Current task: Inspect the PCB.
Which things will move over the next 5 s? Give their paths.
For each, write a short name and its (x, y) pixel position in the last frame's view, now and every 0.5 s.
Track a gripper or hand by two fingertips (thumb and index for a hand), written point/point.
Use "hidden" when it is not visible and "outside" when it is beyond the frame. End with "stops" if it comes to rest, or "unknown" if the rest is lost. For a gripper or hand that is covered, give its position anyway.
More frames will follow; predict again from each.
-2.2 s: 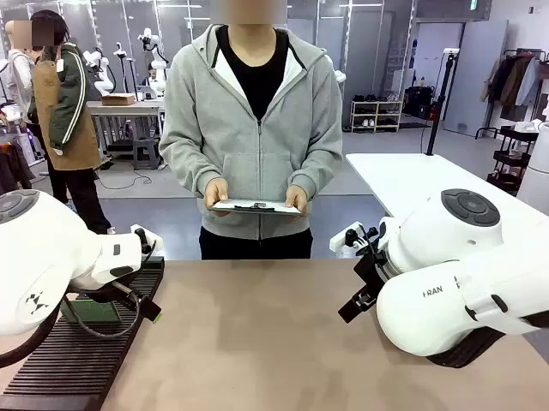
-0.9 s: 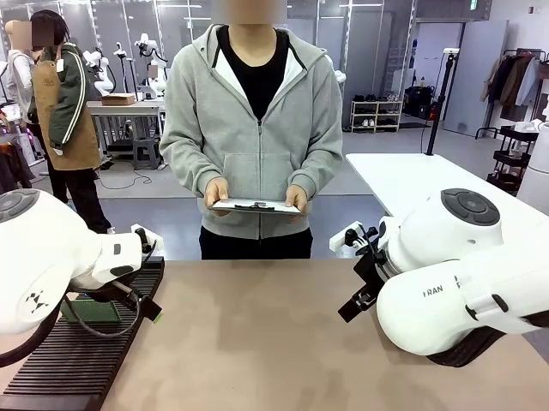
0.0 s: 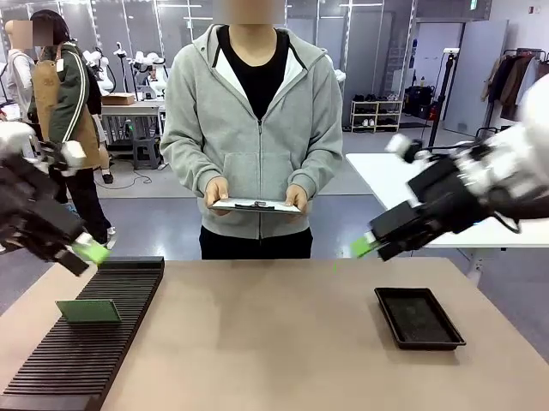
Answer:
robot's left gripper: (96, 258)/(83, 270) outside/(11, 251) outside outside outside outside outside outside (9, 298)/(34, 254) (32, 298)/(51, 257) (32, 293)/(48, 252)
robot's right gripper: (385, 255)/(362, 247) (474, 250)/(471, 213) (519, 258)/(530, 214) (519, 255)/(532, 210) stops

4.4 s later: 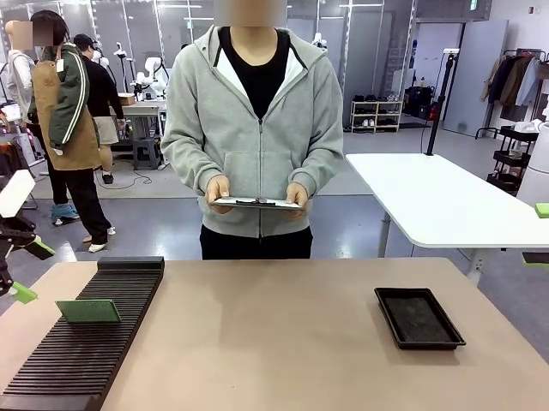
robot's left gripper: (33, 298)/(51, 257) (32, 294)/(49, 253) (40, 286)/(56, 250) (53, 291)/(65, 260) (58, 304)/(69, 273) (53, 317)/(67, 286) (55, 330)/(69, 299) (64, 325)/(70, 313) (67, 322)/(70, 313) (69, 317)/(70, 316) (68, 313)/(69, 311)

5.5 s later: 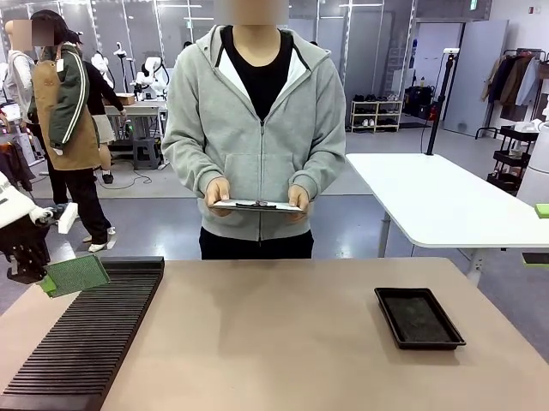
green circuit board: (75, 276) (76, 273) (93, 261) (109, 249) (127, 229) (144, 208) (154, 209) (159, 213) (169, 208) stops
clipboard with white paper: (257, 205) (258, 206) (259, 206) (259, 206) (259, 205) (260, 205) (262, 204) (265, 202) (264, 201) (264, 199) (268, 196)
hand on the left: (225, 199)/(230, 211) (226, 200)/(231, 212) (226, 200)/(231, 211) (227, 200)/(231, 211) (227, 199)/(232, 211) (228, 199)/(233, 210) (230, 197)/(235, 208) (232, 195)/(238, 206) (232, 194)/(237, 205) (233, 192)/(238, 203) (235, 188)/(240, 200)
hand on the right: (293, 205)/(290, 215) (293, 205)/(290, 216) (294, 205)/(290, 215) (294, 205)/(291, 215) (294, 205)/(291, 215) (295, 204)/(291, 214) (297, 203)/(293, 213) (299, 202)/(295, 212) (298, 201)/(294, 211) (299, 198)/(295, 209) (302, 195)/(298, 205)
robot's left gripper: (51, 289)/(51, 288) (52, 288)/(52, 287) (56, 290)/(57, 289) (92, 284)/(92, 283) (127, 244)/(128, 244) (151, 229)/(151, 230) (154, 228)/(154, 229) (162, 231)/(162, 232) (173, 220)/(173, 222) stops

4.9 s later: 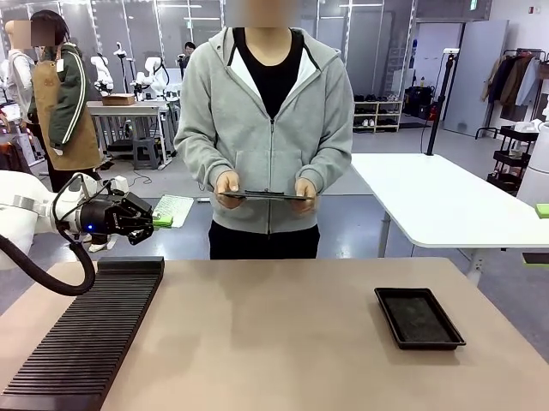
green circuit board: (172, 211) (172, 211) (172, 211) (172, 211) (172, 211) (172, 211) (172, 209) (173, 206) (175, 201) (177, 197) (182, 191)
clipboard with white paper: (266, 196) (274, 194) (282, 196) (289, 196) (288, 195) (292, 196) (288, 200) (281, 203) stops
hand on the left: (235, 189)/(240, 200) (232, 182)/(239, 198) (194, 178)/(202, 202) (175, 197)/(182, 207) (177, 202)/(184, 212) (177, 202)/(184, 212) (177, 200)/(184, 210) (178, 196)/(184, 207) (180, 192)/(186, 203) (182, 189)/(187, 200) (186, 184)/(192, 195)
hand on the right: (300, 195)/(296, 205) (310, 194)/(305, 205) (314, 194)/(307, 204) (317, 190)/(309, 200) (315, 188)/(305, 199) (320, 188)/(309, 199) (317, 194)/(309, 206) (313, 199)/(308, 211) stops
robot's left gripper: (173, 223)/(173, 224) (173, 223)/(173, 224) (173, 223)/(173, 224) (173, 223)/(173, 224) (173, 222)/(173, 224) (173, 222)/(174, 224) (173, 220)/(174, 226) (167, 209)/(171, 234) (164, 206)/(169, 236) stops

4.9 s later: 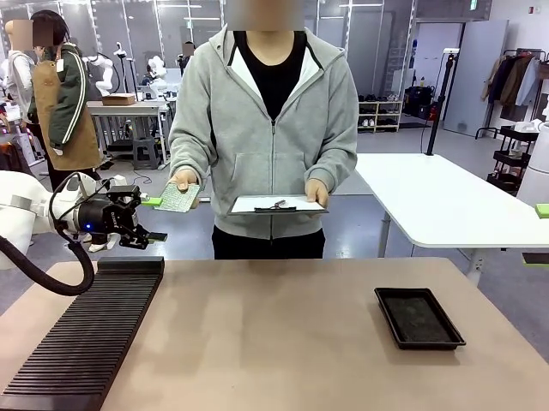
green circuit board: (177, 197) (202, 168) (245, 144) (263, 138) (264, 137) (266, 133) (265, 130) (265, 138) (265, 143) (265, 145) (276, 149)
hand on the left: (183, 189)/(188, 200) (201, 165)/(208, 175) (228, 152)/(236, 150) (242, 146)/(250, 138) (244, 145)/(253, 137) (245, 146)/(256, 139) (253, 144)/(254, 139) (255, 137)/(252, 141) (252, 139)/(253, 146) (254, 140)/(255, 148) (262, 143)/(265, 152)
robot's left gripper: (163, 205)/(168, 236) (163, 205)/(168, 236) (163, 205)/(168, 236) (138, 201)/(146, 236) (50, 230)/(67, 270) outside/(21, 297) outside/(13, 299) stops

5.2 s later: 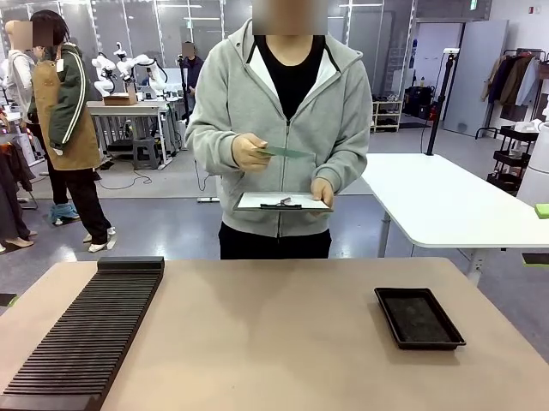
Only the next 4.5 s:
green circuit board: (283, 152) (284, 150) (304, 178) (311, 192) (316, 199) (326, 200) (329, 201) (326, 201) stops
clipboard with white paper: (282, 202) (295, 208) (287, 210) (279, 204) (279, 201) (290, 199) (295, 199) stops
hand on the left: (267, 145)/(272, 154) (287, 146)/(293, 153) (305, 172)/(303, 183) (305, 182)/(302, 193) (312, 187)/(307, 198) (324, 188)/(316, 200) (326, 189)/(318, 201) (325, 189)/(316, 201) stops
hand on the right: (317, 199)/(313, 212) (329, 203)/(327, 214) (318, 202)/(315, 213) (307, 193)/(302, 210) (312, 191)/(305, 209) (322, 190)/(316, 206) (329, 190)/(323, 207) stops
robot's right gripper: (522, 257)/(536, 212) (522, 257)/(536, 212) (522, 257)/(536, 212) (522, 257)/(536, 212) (518, 258)/(532, 212) (459, 249)/(469, 195) (402, 244)/(408, 186) (358, 242)/(359, 187) (335, 237)/(333, 184) (325, 234)/(322, 183)

